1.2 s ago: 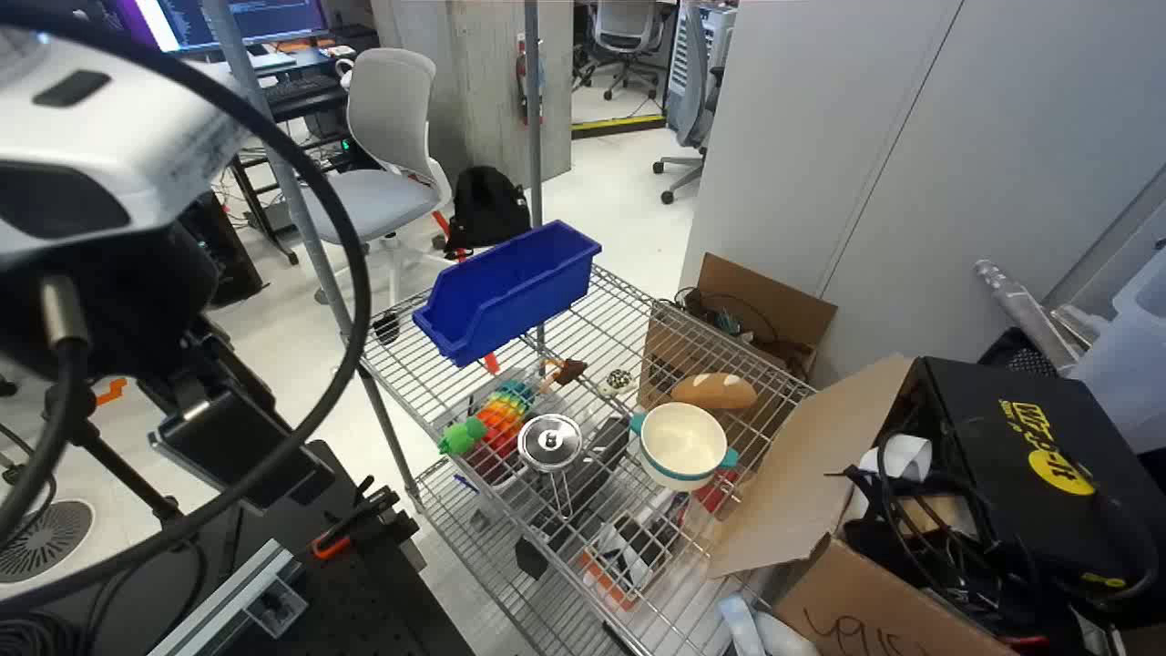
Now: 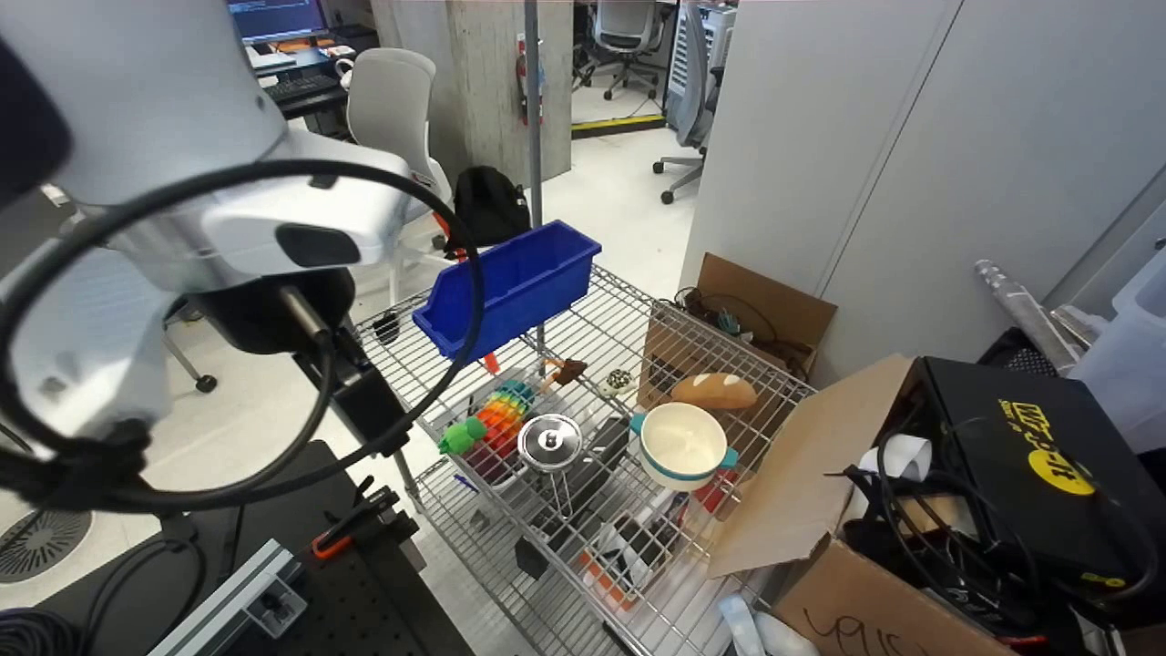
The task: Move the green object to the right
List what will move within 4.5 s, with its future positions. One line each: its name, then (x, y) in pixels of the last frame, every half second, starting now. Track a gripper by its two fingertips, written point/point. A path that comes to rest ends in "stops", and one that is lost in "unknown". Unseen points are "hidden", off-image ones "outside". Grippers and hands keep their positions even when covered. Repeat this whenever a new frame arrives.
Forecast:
green toy: (463, 436) (463, 436) (463, 436) (463, 436) (464, 436) (467, 427) (501, 407) (557, 447) (619, 509) (659, 550)
gripper: (394, 445)/(339, 380) (434, 428)/(388, 381) (461, 417)/(422, 380) (486, 439)/(451, 407) (482, 437)/(463, 419) (479, 425)/(472, 419) (503, 400)/(496, 393) (619, 442)/(613, 433) (680, 520)/(674, 510) (684, 555)/(673, 532)

